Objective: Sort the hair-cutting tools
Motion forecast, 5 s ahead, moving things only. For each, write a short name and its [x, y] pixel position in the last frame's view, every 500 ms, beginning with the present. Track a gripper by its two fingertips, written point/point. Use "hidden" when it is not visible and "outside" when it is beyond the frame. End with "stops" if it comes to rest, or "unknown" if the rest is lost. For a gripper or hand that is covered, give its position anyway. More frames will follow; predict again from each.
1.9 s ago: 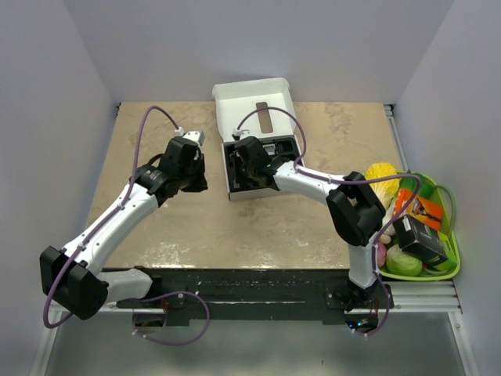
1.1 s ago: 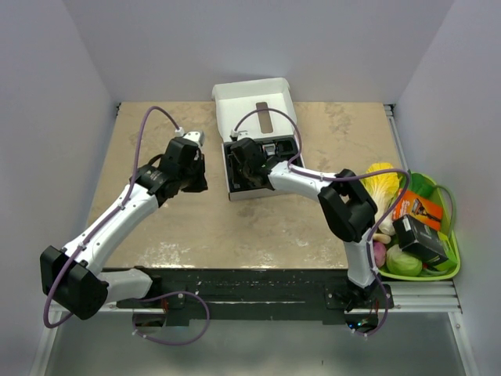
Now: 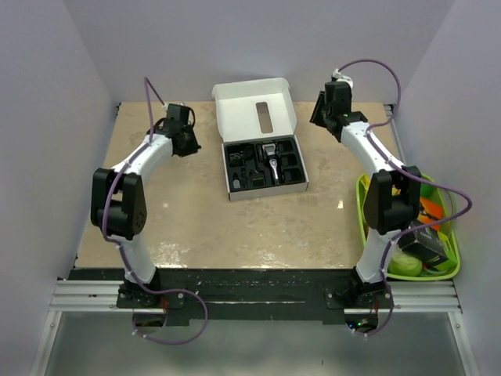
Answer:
white hair clipper box: [260, 140] [260, 140] [260, 140] [260, 138] [256, 138] [257, 154] [254, 159] [253, 162] stops
robot's left gripper: [195, 151]/[195, 151] [207, 139]/[207, 139] [221, 134]/[221, 134] [231, 129]/[231, 129] [231, 126]/[231, 126] [228, 122]/[229, 122] [213, 136]/[213, 136] [201, 133]/[201, 133] [205, 152]/[205, 152] [207, 158]/[207, 158] [211, 163]/[211, 163]
robot's right gripper: [314, 117]/[322, 119] [308, 134]/[314, 136] [291, 124]/[296, 125] [279, 121]/[280, 123] [282, 119]/[283, 120] [281, 127]/[282, 127] [290, 125]/[295, 125] [300, 133]/[305, 134] [296, 137]/[300, 137] [288, 143]/[290, 143] [289, 147]/[291, 147]

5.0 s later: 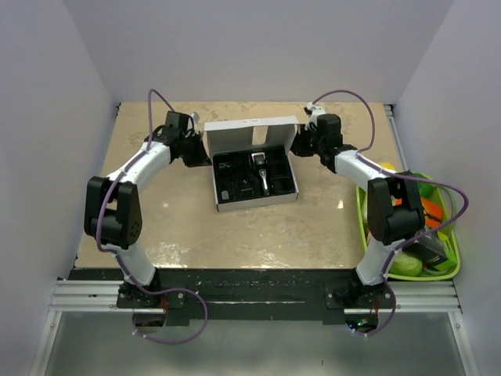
white hair clipper box: [253, 163] [253, 162] [253, 161] [253, 161] [253, 161] [253, 161] [253, 161] [253, 162] [253, 163] [253, 165] [254, 173]
robot's left gripper: [211, 163]/[211, 163] [211, 165]/[211, 165] [199, 164]/[199, 164] [199, 160]/[199, 160] [201, 154]/[201, 154] [207, 151]/[207, 151] [210, 159]/[210, 159] [210, 161]/[210, 161] [211, 160]/[211, 160] [213, 161]/[213, 161] [211, 165]/[211, 165]
robot's right gripper: [289, 147]/[291, 147] [290, 149]/[292, 149] [290, 151]/[292, 151] [294, 151]/[295, 151] [301, 147]/[302, 147] [293, 146]/[294, 146] [290, 145]/[290, 145] [288, 145]/[289, 145] [288, 146]/[289, 146] [289, 148]/[289, 148] [290, 158]/[290, 158]

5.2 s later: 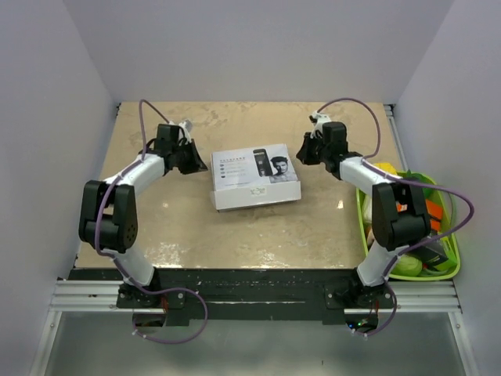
robot's left gripper: [207, 168]/[207, 168] [211, 158]/[211, 158] [223, 190]/[223, 190] [236, 197]/[236, 197] [214, 186]/[214, 186] [200, 194]/[200, 194] [210, 181]/[210, 181] [213, 181]/[213, 181] [215, 176]/[215, 176] [212, 182]/[212, 182] [206, 188]/[206, 188]
robot's right gripper: [298, 155]/[298, 155] [302, 144]/[302, 144] [291, 178]/[291, 178] [292, 189]/[292, 189] [303, 177]/[303, 177] [304, 173]/[304, 173] [295, 182]/[295, 182] [296, 185]/[296, 185] [294, 190]/[294, 190] [296, 189]/[296, 189] [296, 188]/[299, 188]

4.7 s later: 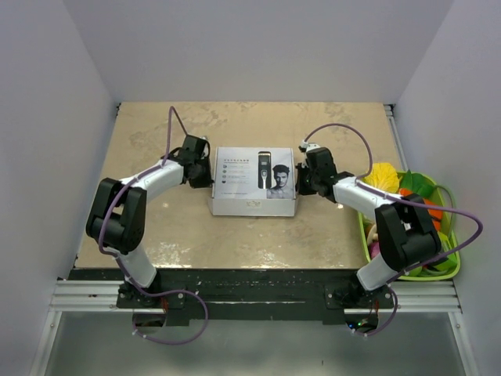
robot's left gripper: [211, 185]/[211, 185] [202, 188]/[206, 188] [202, 194]/[206, 194] [203, 197]/[207, 196] [202, 191]/[206, 191] [206, 193]/[210, 193] [207, 194]/[211, 194] [207, 200]/[211, 200] stops
robot's right gripper: [296, 188]/[296, 188] [296, 189]/[304, 188] [296, 191]/[303, 190] [299, 190]/[308, 190] [299, 188]/[308, 188] [299, 189]/[307, 189] [299, 193]/[307, 193] [298, 195]/[305, 195] [295, 201]/[301, 201] [293, 205]/[299, 205] [292, 209]/[297, 209]

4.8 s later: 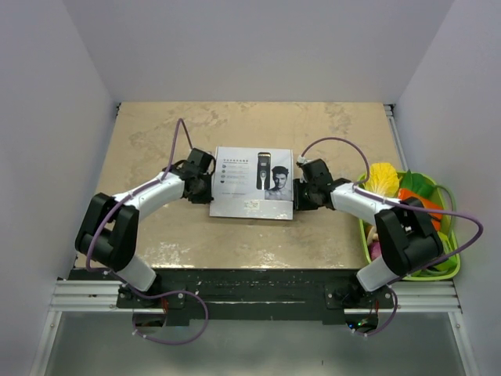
white hair clipper box: [252, 183] [252, 183] [252, 183] [252, 183] [252, 183] [252, 183] [252, 183] [252, 182] [253, 179] [258, 174] [261, 178]
robot's left gripper: [207, 202]/[210, 202] [206, 202]/[209, 202] [206, 203]/[209, 203] [205, 203]/[209, 203] [205, 198]/[209, 198] [229, 149]/[233, 149] [243, 142]/[248, 142] [248, 147]/[252, 147] [247, 147]/[250, 147] [246, 142]/[248, 142] [233, 155]/[242, 156]
robot's right gripper: [292, 208]/[298, 208] [291, 212]/[296, 211] [293, 212]/[299, 211] [296, 208]/[302, 207] [282, 214]/[288, 213] [254, 227]/[260, 226] [246, 227]/[253, 226] [237, 219]/[244, 218] [234, 212]/[240, 211] [242, 204]/[249, 204] [248, 191]/[270, 188]

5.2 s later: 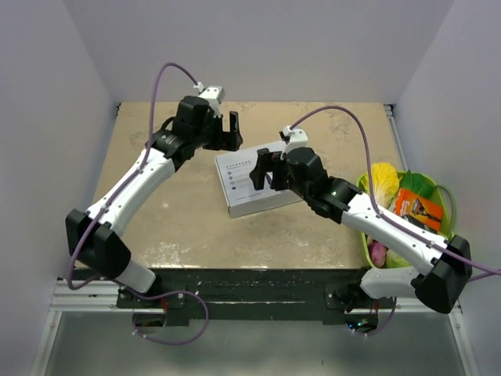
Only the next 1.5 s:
robot's left gripper: [216, 137]/[242, 140] [182, 143]/[212, 146] [172, 162]/[202, 163] [169, 161]/[200, 162]
robot's right gripper: [251, 174]/[278, 170] [278, 165]/[308, 163] [300, 158]/[333, 158] [332, 138]/[367, 142]

